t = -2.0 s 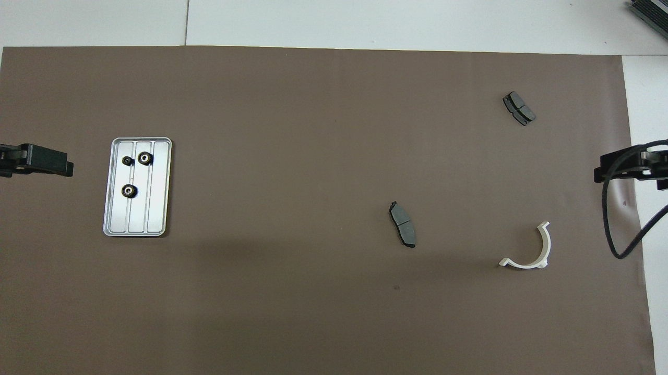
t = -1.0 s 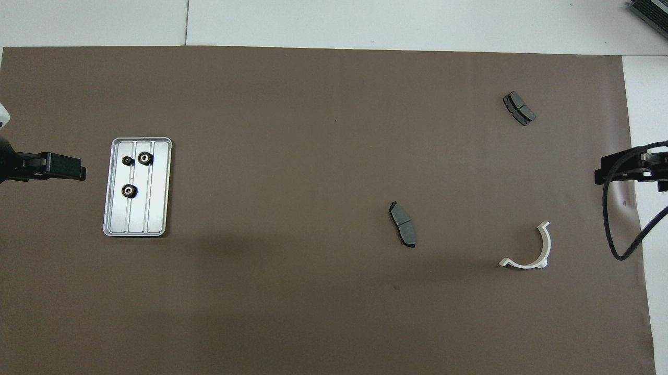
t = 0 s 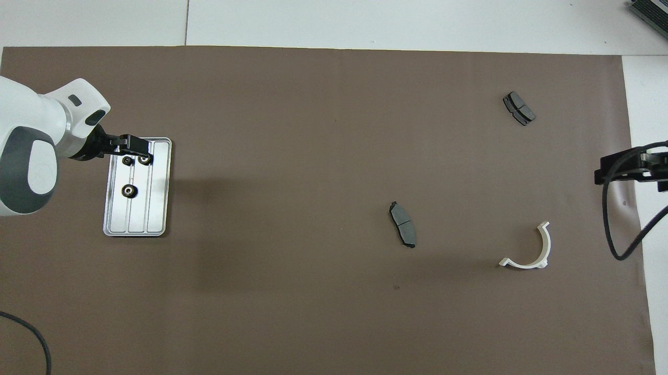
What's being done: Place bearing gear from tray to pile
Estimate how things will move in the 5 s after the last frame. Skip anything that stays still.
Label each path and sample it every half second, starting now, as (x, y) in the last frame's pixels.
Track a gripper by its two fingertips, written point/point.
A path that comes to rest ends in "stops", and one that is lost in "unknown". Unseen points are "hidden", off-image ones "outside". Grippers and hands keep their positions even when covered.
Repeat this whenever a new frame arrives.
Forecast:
large black bearing gear: (145, 158) (145, 158) (145, 158) (145, 158) (145, 158) (145, 158) (145, 158) (144, 158) (144, 158) (150, 150) (200, 146)
robot's left gripper: (143, 151)/(102, 151) (155, 150)/(125, 151) (151, 151)/(131, 152) (153, 150)/(129, 151) (155, 151)/(133, 153) (151, 152)/(131, 154) (151, 153)/(134, 154) (149, 153)/(135, 154) (149, 153)/(136, 154) (155, 145)/(141, 147) (207, 139)/(193, 143)

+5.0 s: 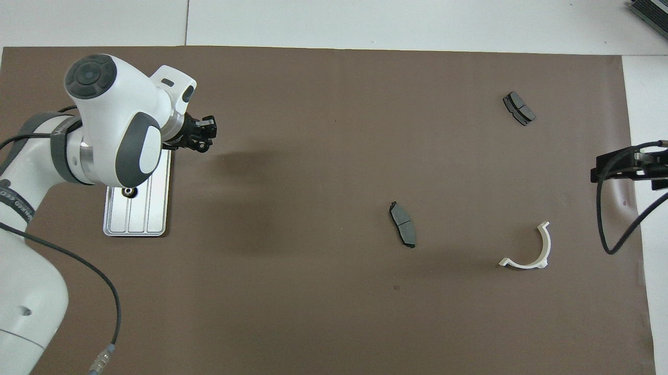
large black bearing gear: (201, 146) (269, 172) hidden (327, 197) (327, 197) (327, 197) hidden hidden hidden hidden hidden
robot's left gripper: (209, 139)/(195, 144) (284, 164)/(271, 170) (326, 189)/(313, 195) (330, 186)/(313, 195) (316, 164)/(285, 181) (219, 136)/(188, 144) (155, 139)/(125, 140) (141, 152)/(116, 151) (136, 157)/(114, 157) (134, 160)/(116, 161) (132, 161)/(117, 161)
robot's right gripper: (653, 182)/(595, 175) (613, 172)/(563, 166) (562, 156)/(517, 153) (532, 151)/(489, 149) (506, 152)/(463, 149) (425, 167)/(384, 164) (363, 188)/(325, 183) (350, 195)/(314, 192) (341, 200)/(312, 198) (340, 199)/(317, 198) (340, 198)/(318, 198)

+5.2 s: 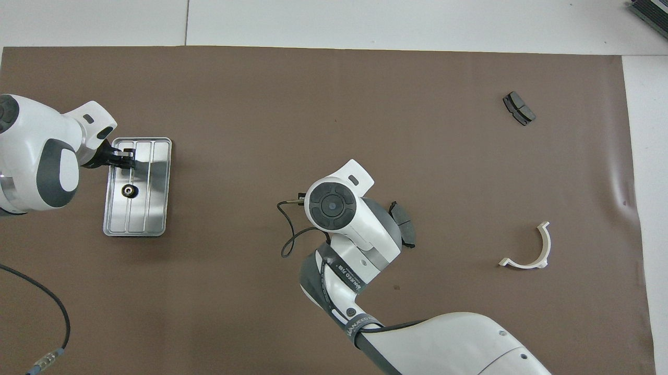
small black bearing gear: (125, 160) (125, 160) (125, 161) (137, 158) (188, 162) hidden hidden hidden (319, 206) (319, 206) hidden
robot's left gripper: (131, 161)/(118, 161) (130, 161)/(120, 161) (130, 161)/(120, 161) (138, 156)/(128, 156) (198, 156)/(188, 159) (273, 174)/(264, 179) (321, 187)/(313, 192) (334, 183)/(311, 200) (279, 157)/(250, 175) (184, 150)/(153, 156) (129, 168)/(98, 167)
robot's right gripper: (337, 197)/(323, 197) (342, 190)/(329, 189) (430, 155)/(415, 155) (508, 145)/(493, 144) (507, 140)/(494, 139) (504, 143)/(489, 142) (523, 139)/(486, 136) (538, 135)/(498, 133) (468, 147)/(428, 144) (378, 177)/(339, 174) (345, 197)/(309, 193)

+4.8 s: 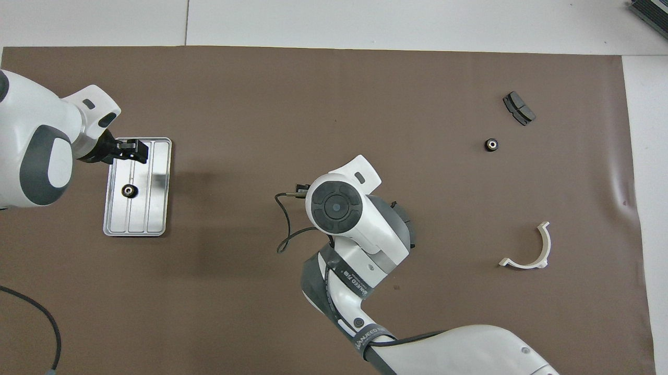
large black bearing gear: (129, 191) (129, 191) (129, 191) (129, 191) (129, 191) (129, 191) (129, 191) (130, 190) (137, 179) (189, 173) (253, 190)
robot's left gripper: (141, 157)/(110, 158) (128, 182)/(98, 180) (134, 186)/(105, 184) (137, 186)/(111, 185) (140, 183)/(117, 184) (138, 183)/(118, 184) (136, 182)/(122, 183) (136, 182)/(122, 183) (141, 167)/(127, 169) (192, 163)/(178, 166) (258, 177)/(245, 183)
robot's right gripper: (349, 193)/(312, 189) (342, 198)/(309, 195) (335, 198)/(314, 197) (333, 201)/(311, 200) (333, 204)/(311, 203) (330, 205)/(311, 204) (330, 205)/(311, 204) (324, 205)/(315, 204) (334, 195)/(325, 194) (423, 144)/(414, 143) (464, 135)/(455, 134)

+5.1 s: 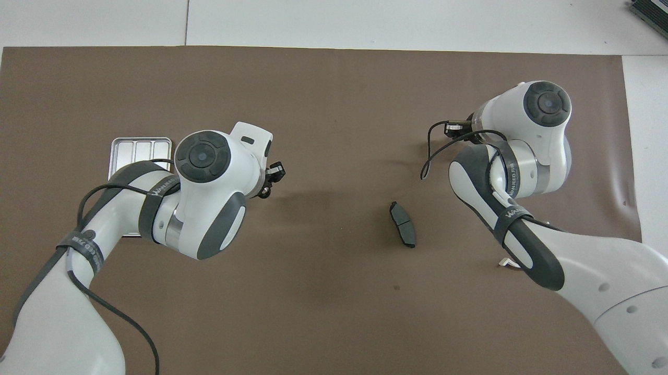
large black bearing gear: (264, 193) hidden (316, 215) (316, 215) (316, 215) hidden hidden hidden hidden hidden hidden
robot's left gripper: (269, 182)/(256, 187) (317, 203)/(304, 208) (321, 182)/(291, 196) (238, 149)/(201, 161) (113, 144)/(73, 145) (68, 159)/(20, 159) (61, 182)/(3, 181) (75, 178)/(20, 178) (71, 171)/(15, 170) (62, 165)/(6, 165) (60, 152)/(4, 152)
robot's right gripper: (464, 136)/(456, 135) (463, 136)/(454, 135) (479, 130)/(445, 126) (444, 147)/(404, 144) (353, 191)/(314, 188) (335, 206)/(299, 203) (338, 211)/(302, 209) (336, 211)/(305, 210) (333, 212)/(306, 211) (330, 211)/(308, 210) (325, 211)/(312, 210)

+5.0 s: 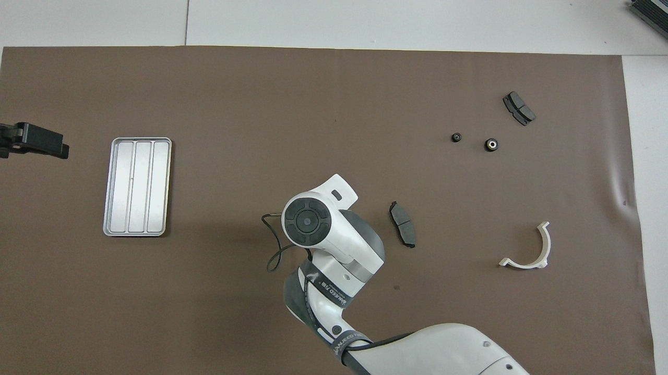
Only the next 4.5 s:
robot's left gripper: (61, 151)/(4, 151) (70, 149)/(14, 147) (92, 155)/(38, 152) (83, 159)/(27, 155) stops
robot's right gripper: (325, 211)/(312, 210) (354, 191)/(341, 189) (458, 156)/(443, 156) (504, 170)/(490, 171) (491, 181)/(478, 182) (506, 171)/(471, 173) (539, 143)/(497, 140) (605, 152)/(555, 143) (642, 183)/(584, 178) (640, 187)/(582, 182)

